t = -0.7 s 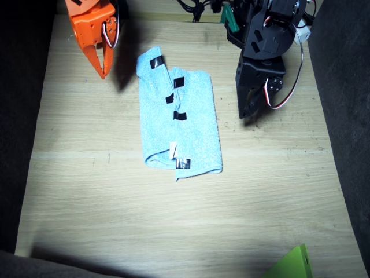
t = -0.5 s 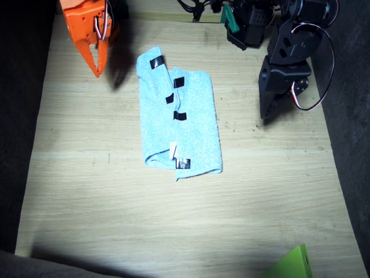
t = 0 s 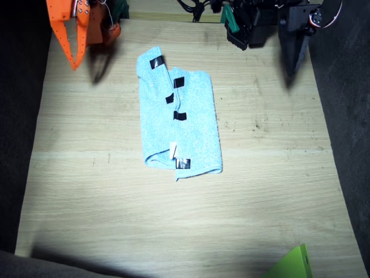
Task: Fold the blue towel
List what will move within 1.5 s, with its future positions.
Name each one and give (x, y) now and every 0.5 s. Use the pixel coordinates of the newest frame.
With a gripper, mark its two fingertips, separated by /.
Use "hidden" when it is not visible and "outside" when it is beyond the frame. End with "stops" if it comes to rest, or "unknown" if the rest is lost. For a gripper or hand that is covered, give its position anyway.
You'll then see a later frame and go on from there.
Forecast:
left gripper: (75, 71)/(77, 68) (52, 67)/(62, 73) (52, 69)/(56, 69) (54, 70)/(56, 69)
right gripper: (290, 76)/(294, 74) (281, 72)/(284, 69) stops

